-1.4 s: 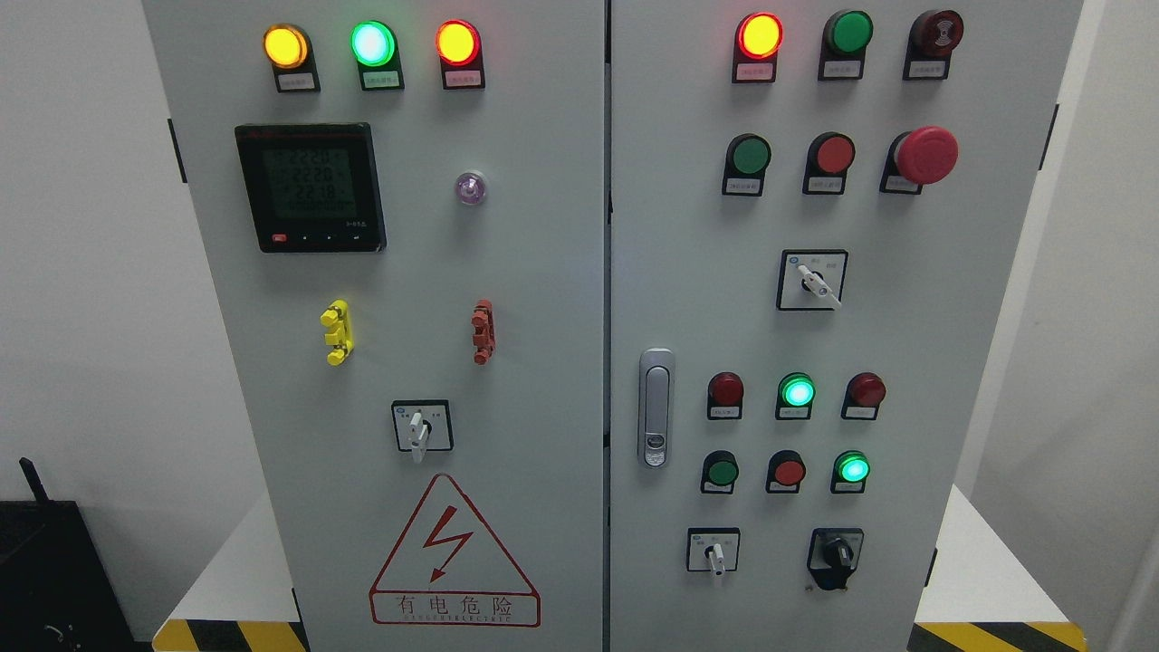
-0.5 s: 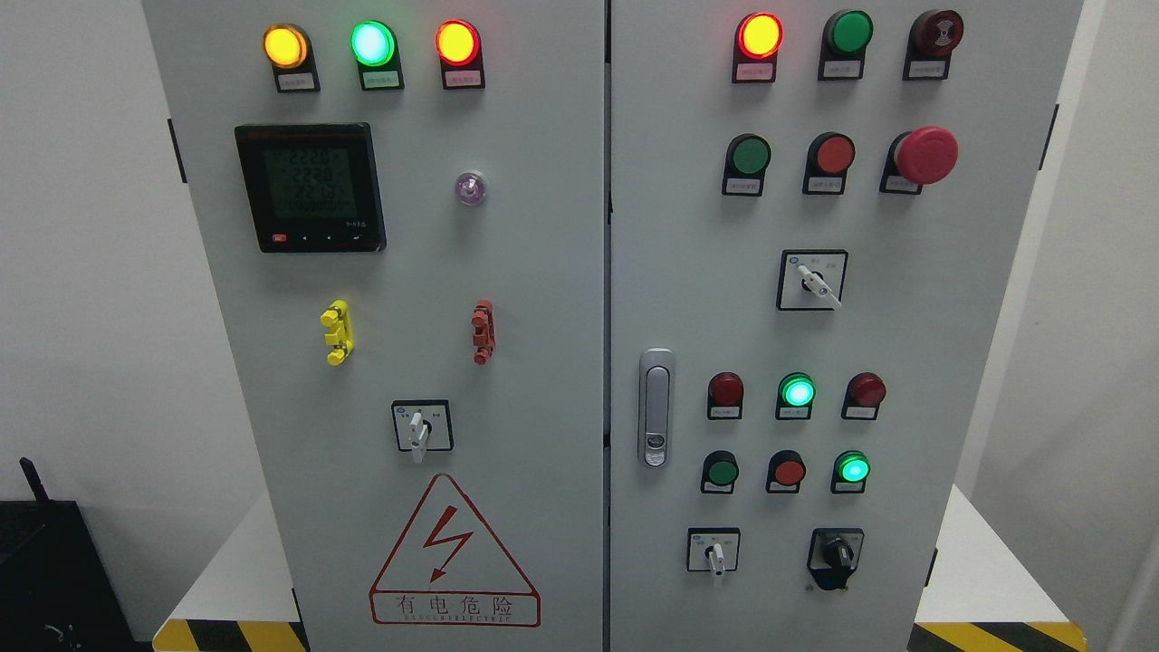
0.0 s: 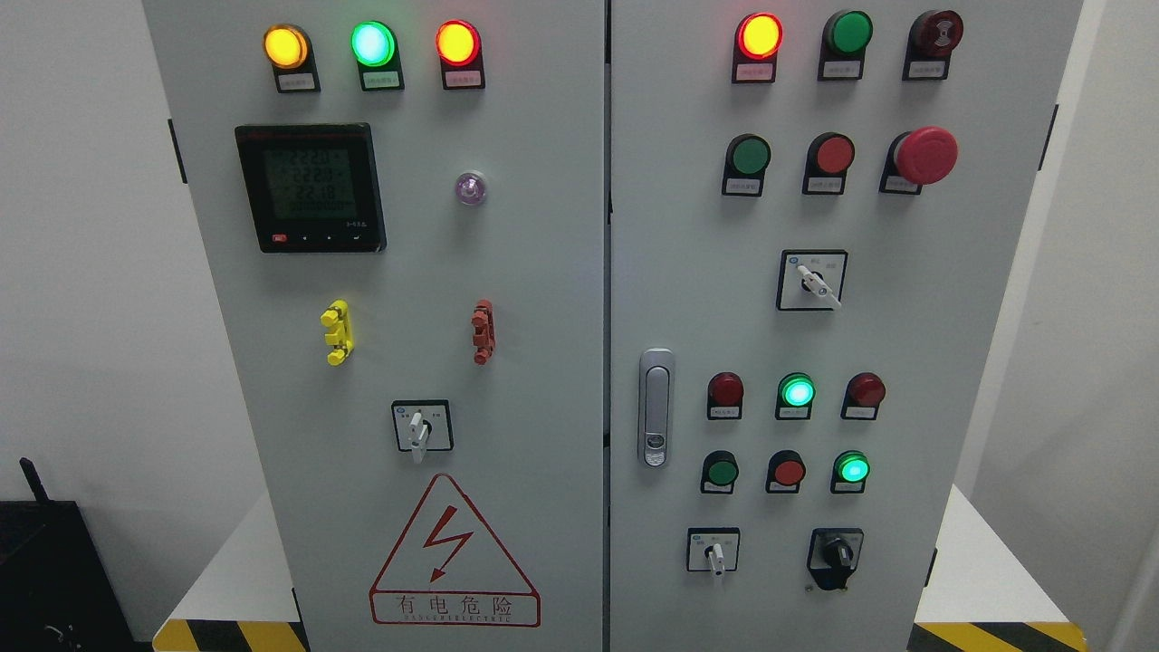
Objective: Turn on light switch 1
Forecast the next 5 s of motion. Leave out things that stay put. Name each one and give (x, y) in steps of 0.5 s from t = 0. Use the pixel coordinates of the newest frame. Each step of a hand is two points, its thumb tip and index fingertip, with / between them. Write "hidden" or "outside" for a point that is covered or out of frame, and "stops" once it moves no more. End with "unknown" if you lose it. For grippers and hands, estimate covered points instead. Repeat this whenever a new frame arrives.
grey five-fingered robot hand: outside outside outside outside outside outside (427, 647)/(393, 628) (432, 620)/(396, 605) (433, 580)/(397, 570) (431, 544)/(395, 538) (434, 521)/(396, 517)

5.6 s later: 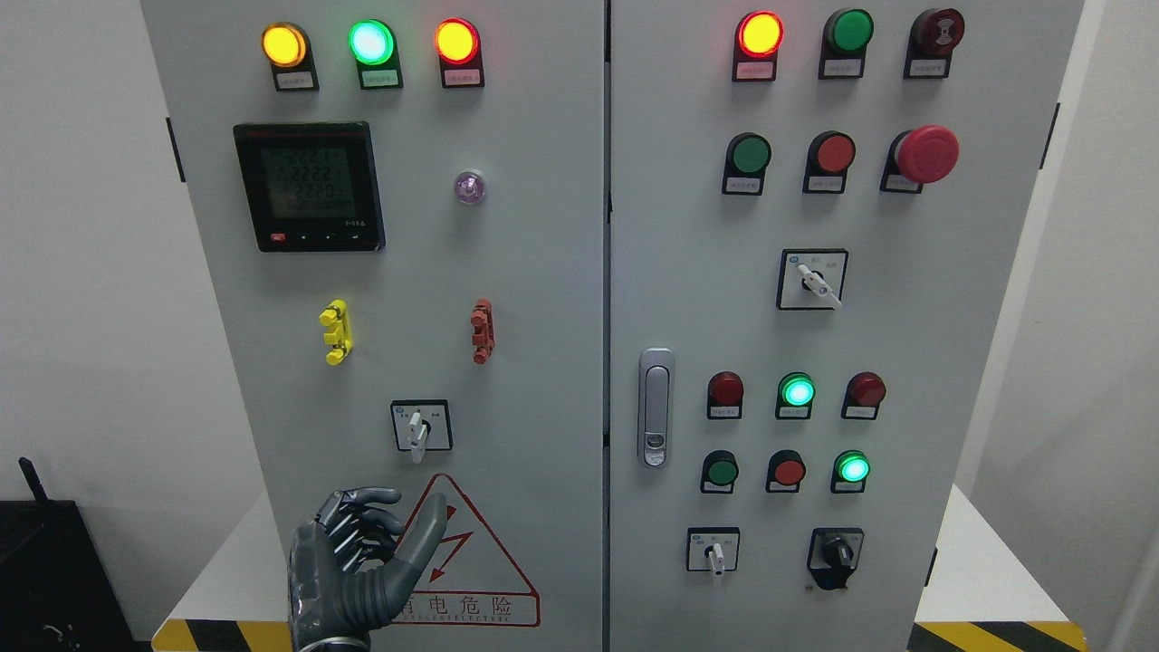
grey five-fingered robot hand: (438, 496)/(398, 494) (435, 483)/(397, 481) (431, 473)/(391, 473) (432, 465)/(393, 465) (434, 457)/(396, 459) (434, 452)/(399, 456) (433, 449)/(400, 455) (436, 444)/(404, 451) stops

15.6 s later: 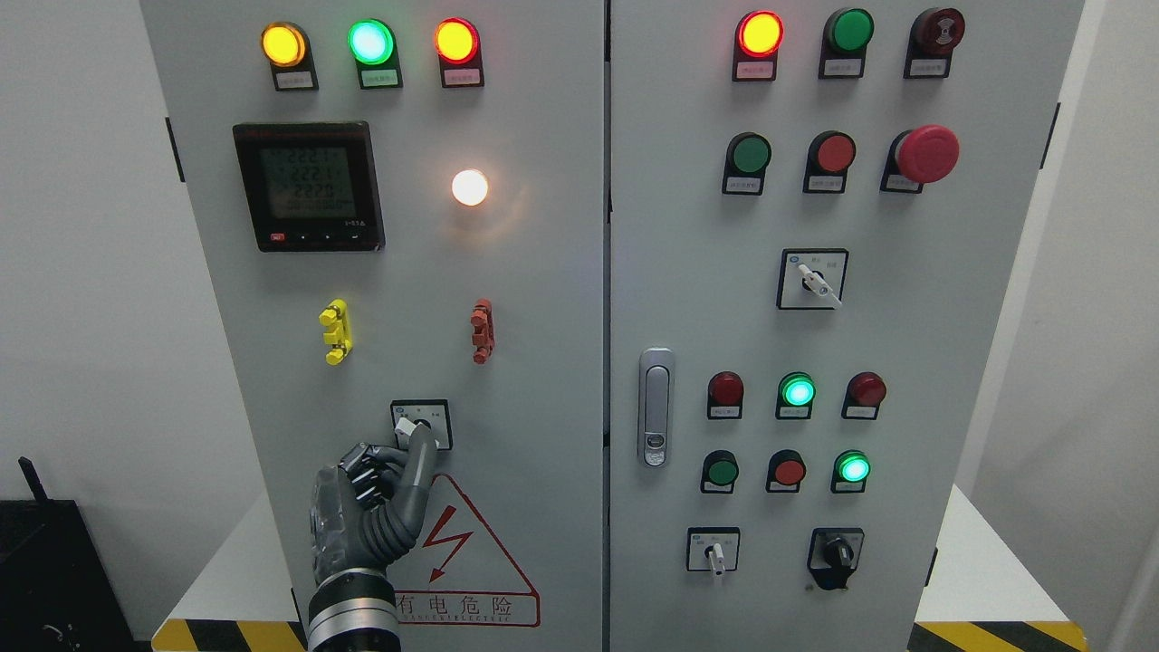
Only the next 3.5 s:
grey five-fingered robot hand: (422, 427)/(406, 456) (409, 475)/(390, 504) (396, 523)/(375, 552) (386, 563)/(364, 592) outside outside outside outside

